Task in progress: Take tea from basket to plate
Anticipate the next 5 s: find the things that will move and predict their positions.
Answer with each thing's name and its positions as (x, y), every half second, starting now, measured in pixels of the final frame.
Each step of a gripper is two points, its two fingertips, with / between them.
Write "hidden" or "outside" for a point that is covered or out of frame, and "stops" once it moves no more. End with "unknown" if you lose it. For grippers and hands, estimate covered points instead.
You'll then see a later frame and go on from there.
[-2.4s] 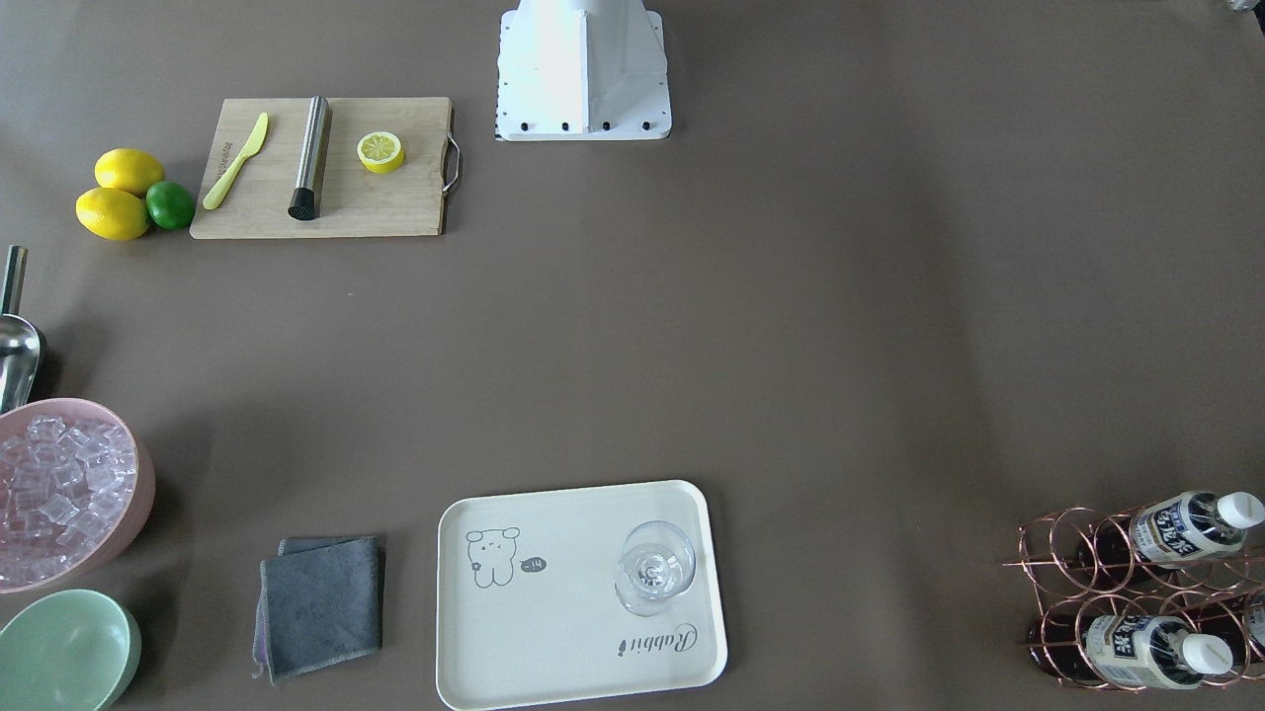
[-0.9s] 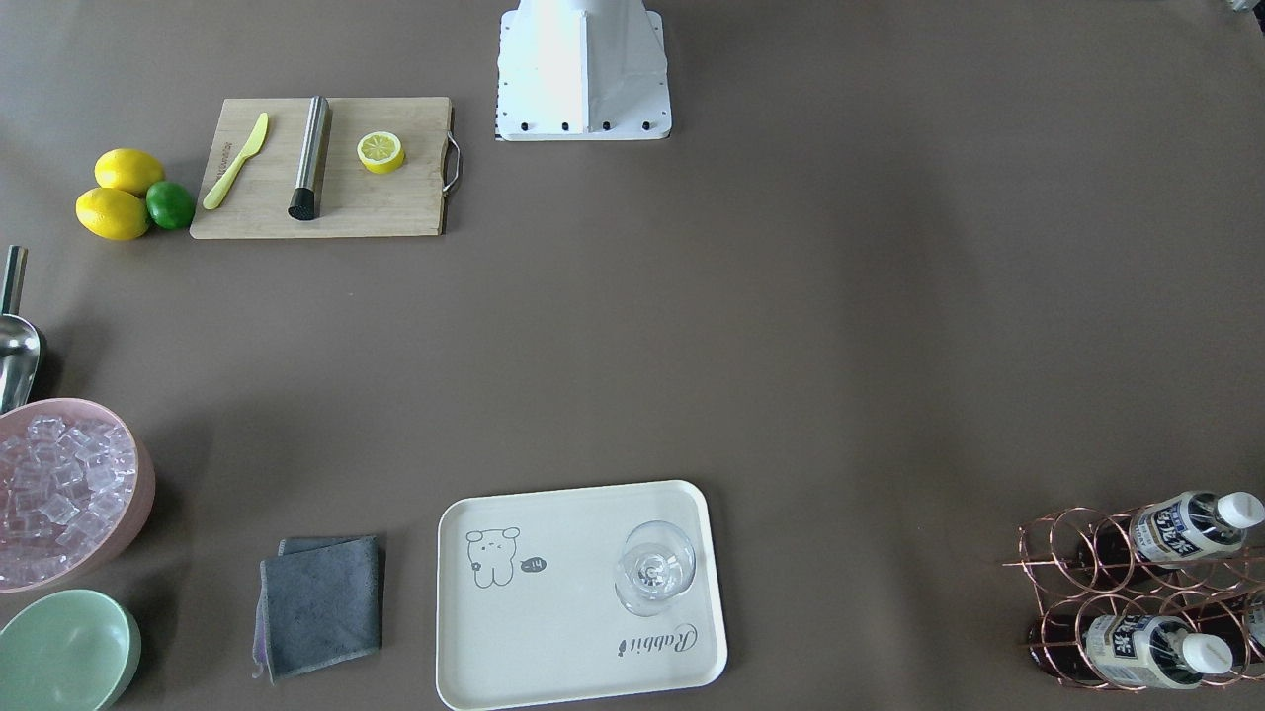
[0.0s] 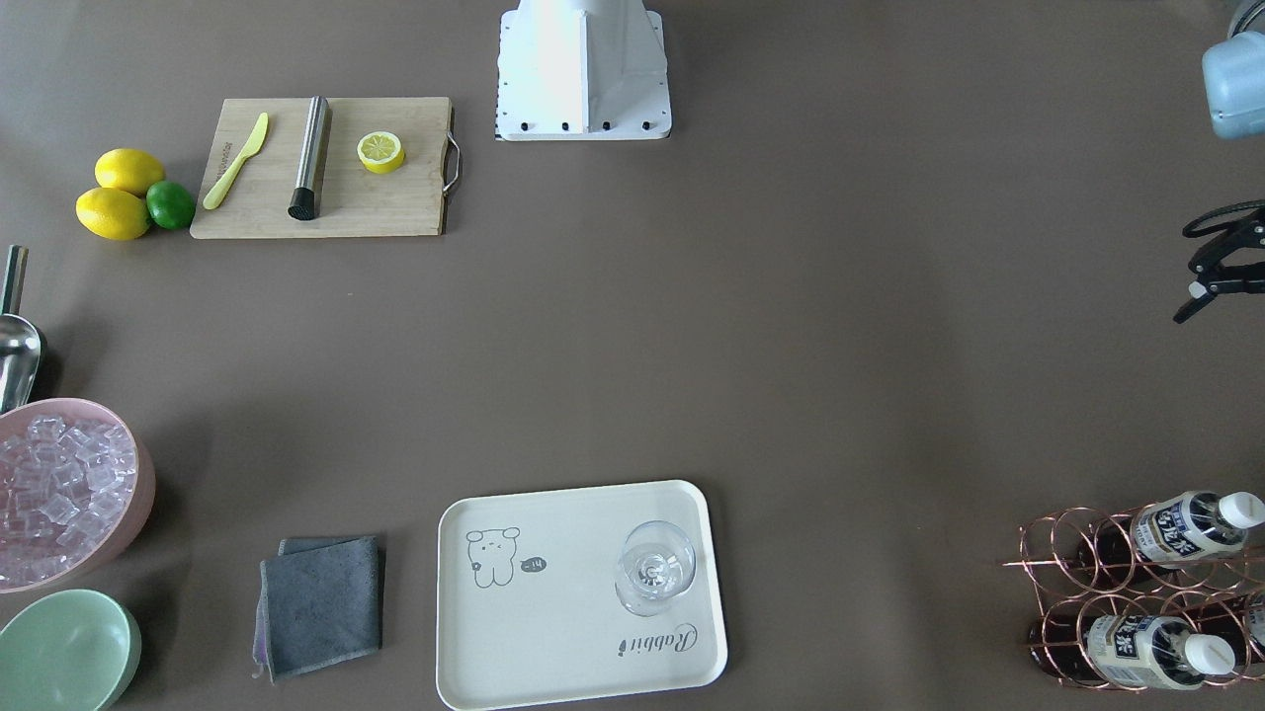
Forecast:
copper wire basket: (1164, 598) (1164, 598) (1164, 598) (1164, 598) (1164, 598) (1165, 597) (1165, 593) (1166, 588) (1163, 521) (1161, 455) (1152, 391)
tea bottle with white cap: (1127, 648) (1127, 648) (1127, 648) (1127, 648) (1127, 648) (1132, 651) (1144, 658) (1156, 664) (1141, 590) (1125, 516) (1105, 445)
tea bottle with white cap: (1170, 533) (1170, 533) (1170, 533) (1170, 533) (1170, 533) (1169, 533) (1168, 532) (1166, 530) (1170, 469) (1174, 407) (1172, 348)
tea bottle with white cap: (1253, 630) (1253, 630) (1253, 630) (1253, 630) (1253, 630) (1253, 624) (1252, 610) (1251, 596) (1251, 542) (1250, 489) (1244, 436)
robot's left gripper: outside/(1212, 320) outside outside outside outside outside outside outside outside outside outside

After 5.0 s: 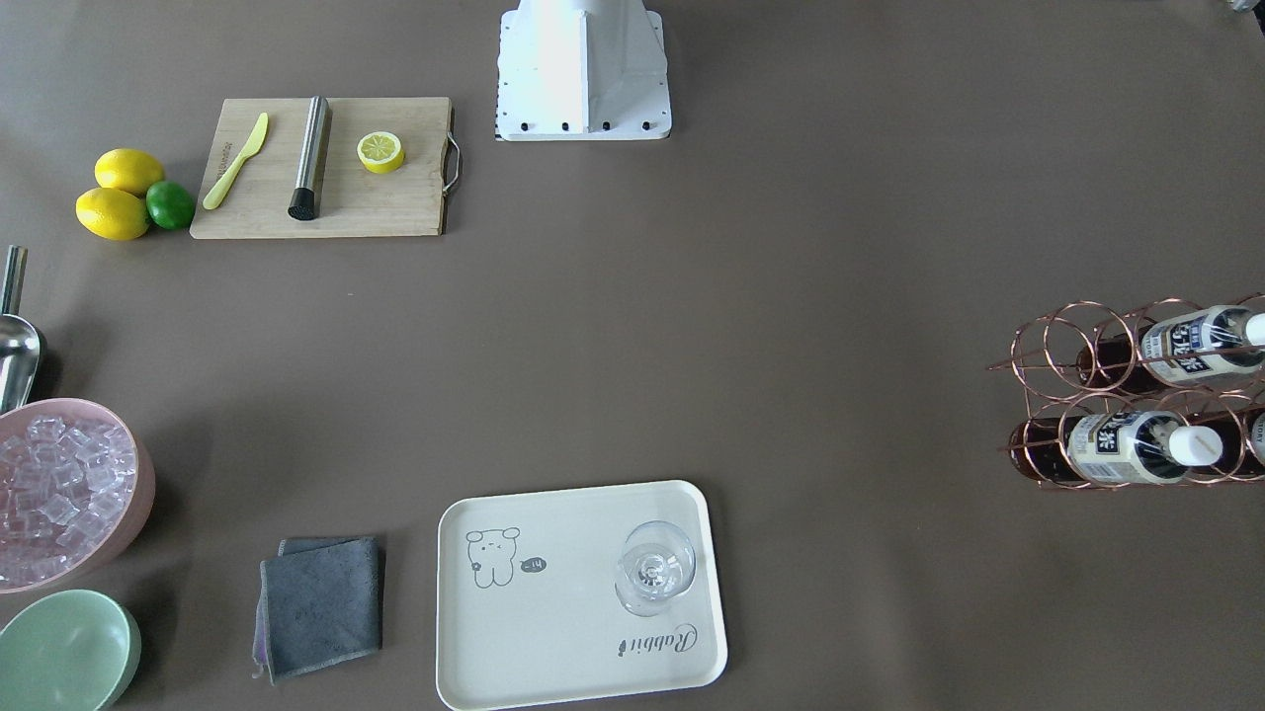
copper wire basket: (1158, 393) (1060, 364) (961, 336) (838, 297) (662, 235) (562, 202) (563, 207) (566, 214) (576, 224) (586, 233) (595, 233)
tea bottle with white cap: (1111, 446) (1015, 421) (919, 395) (793, 355) (600, 283) (490, 244) (489, 247) (492, 252) (503, 263) (515, 272) (524, 269)
tea bottle with white cap: (1178, 350) (1068, 321) (959, 292) (829, 256) (657, 202) (561, 175) (563, 181) (568, 188) (576, 195) (584, 201) (590, 196)
tea bottle with white cap: (1249, 438) (1157, 395) (1065, 352) (942, 307) (752, 260) (645, 237) (646, 245) (649, 253) (658, 259) (667, 264) (673, 260)
robot's left gripper: outside (1212, 249)/(1189, 228) (1095, 199)/(1074, 180) (832, 165)/(819, 147) (617, 110)/(609, 92) (578, 86)/(572, 69) (587, 102)/(583, 85) (593, 124)/(588, 107) (594, 128)/(590, 112) (600, 139)/(596, 123) (606, 143)/(601, 127)

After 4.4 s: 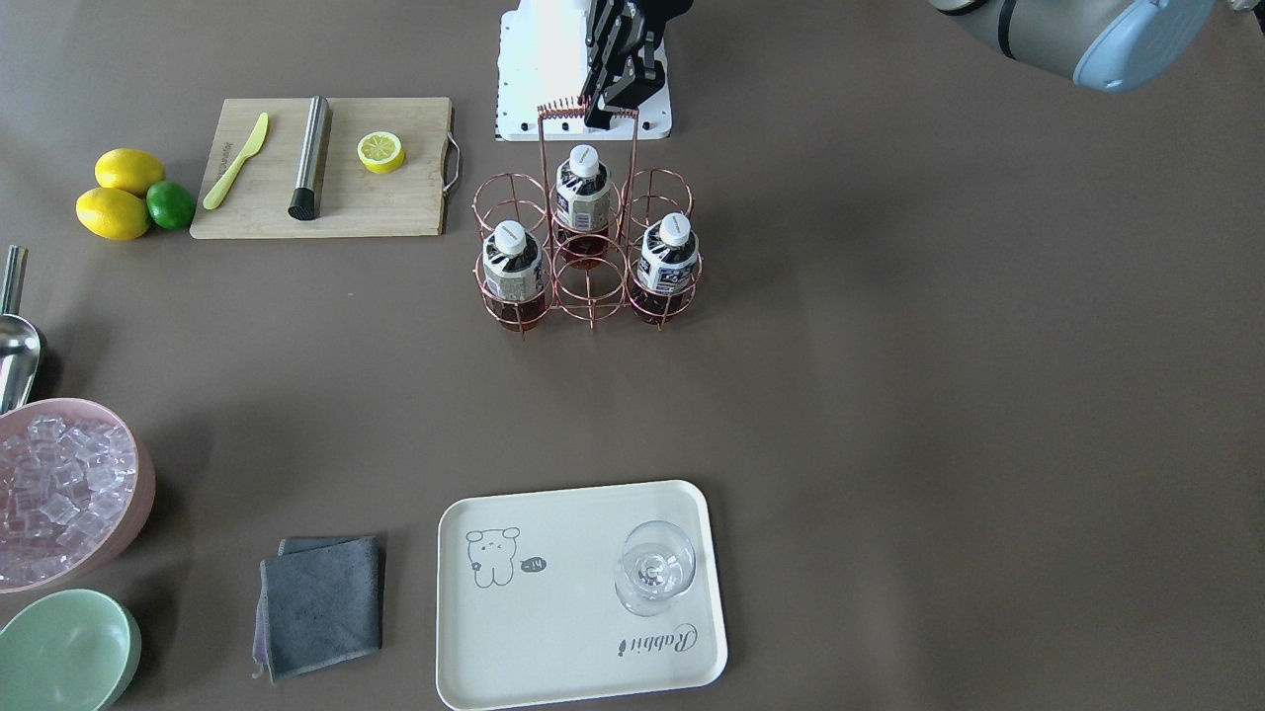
robot's right gripper: outside outside outside outside (212, 270)/(157, 237) (461, 282)/(395, 239) (545, 270)/(479, 232) (556, 255)/(502, 227) (540, 251)/(514, 237) (520, 242)/(493, 227) (495, 212)/(467, 195)

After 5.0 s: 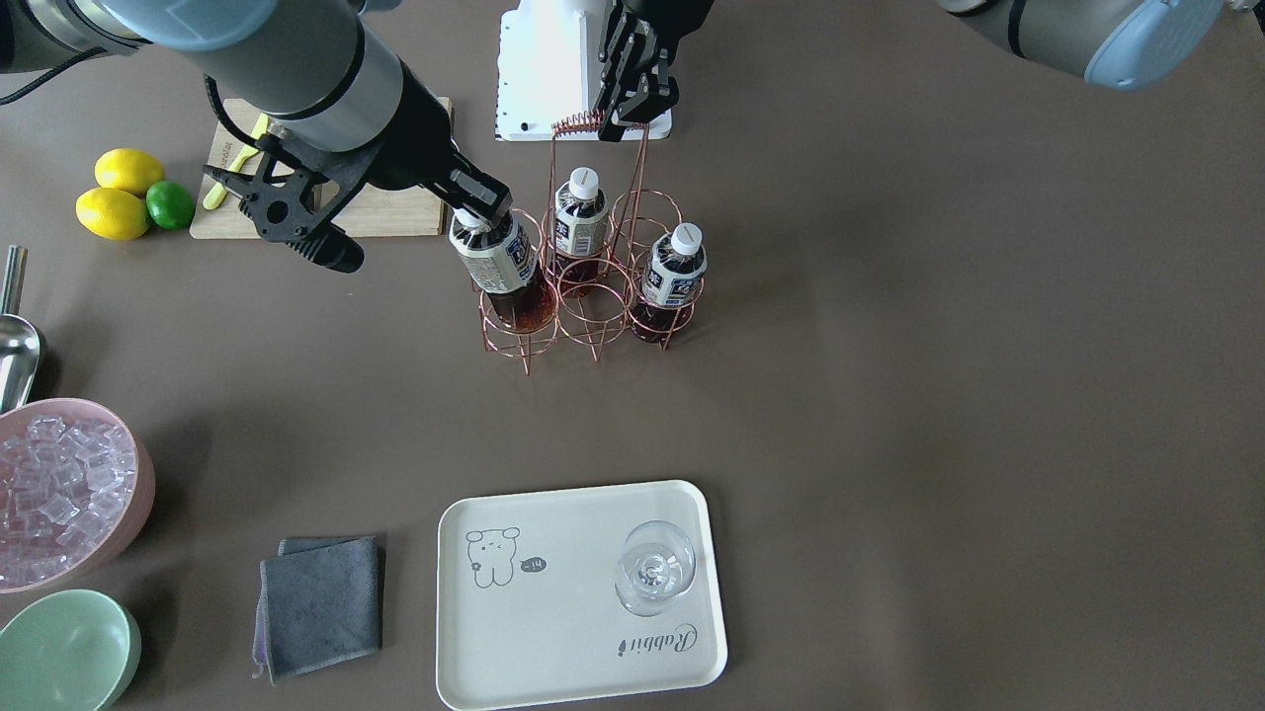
copper wire basket: (591, 257) (589, 247) (587, 237) (718, 279) (872, 330) (1026, 382) (1070, 439) (1101, 497) (1133, 555) (1135, 578) (1136, 591)
tea bottle with white cap: (502, 265) (486, 381) (471, 498) (476, 532) (486, 551) (495, 571) stops
tea bottle with white cap: (579, 223) (584, 214) (588, 205) (714, 239) (861, 280) (1009, 322) (1060, 383) (1100, 446) (1140, 510) (1142, 533) (1146, 543)
tea bottle with white cap: (670, 280) (672, 275) (674, 269) (813, 301) (977, 339) (1141, 377) (1179, 451) (1201, 528) (1224, 606) (1226, 629) (1228, 640)
robot's left gripper: (608, 143)/(604, 127) (609, 142)/(604, 125) (634, 120)/(628, 104) (706, 96)/(697, 80) (888, 133)/(873, 117) (1235, 243)/(1206, 225) outside outside outside outside outside
robot's right gripper: (497, 213)/(468, 196) (482, 299)/(451, 279) (467, 476)/(436, 456) (444, 529)/(414, 511) (486, 541)/(455, 525) (513, 533)/(480, 520) (533, 540)/(454, 512) (523, 488)/(430, 457) (428, 406)/(339, 385) (285, 349)/(200, 341) (117, 317)/(28, 317)

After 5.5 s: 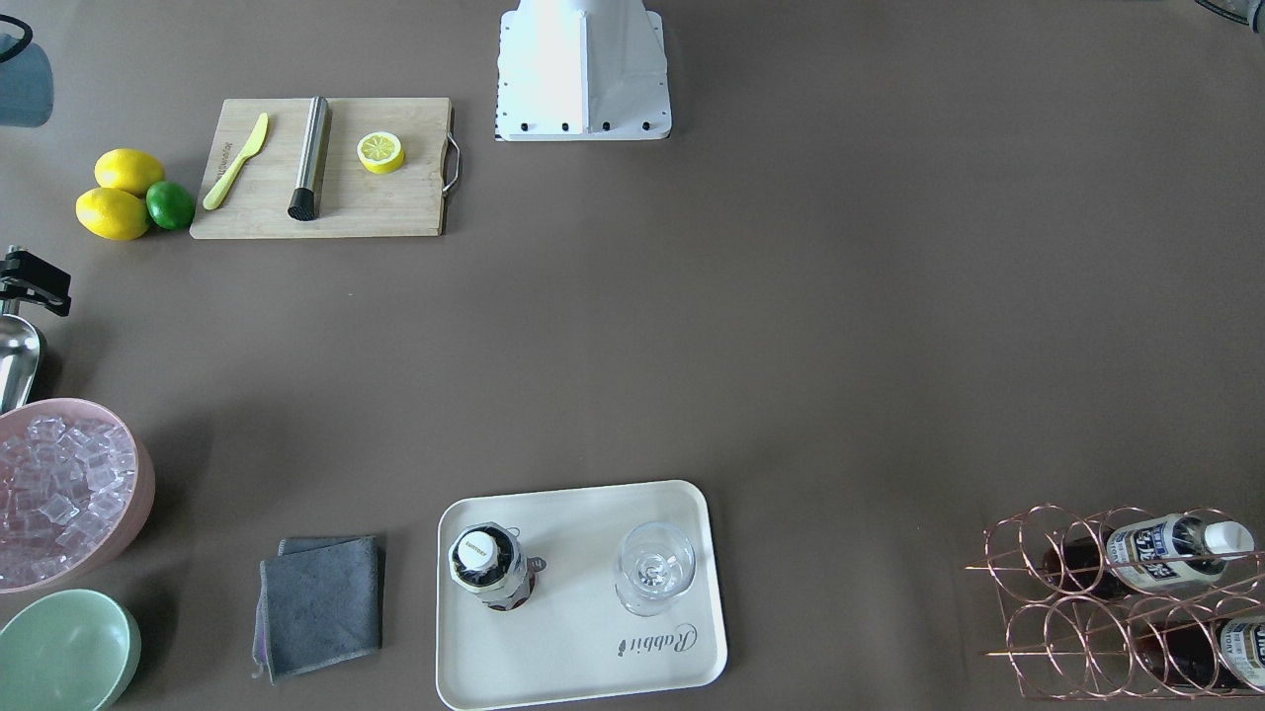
tea bottle with white cap: (1150, 553) (1147, 548) (1143, 544) (1141, 536) (1139, 528) stops
tea bottle with white cap: (1231, 650) (1230, 642) (1230, 633) stops

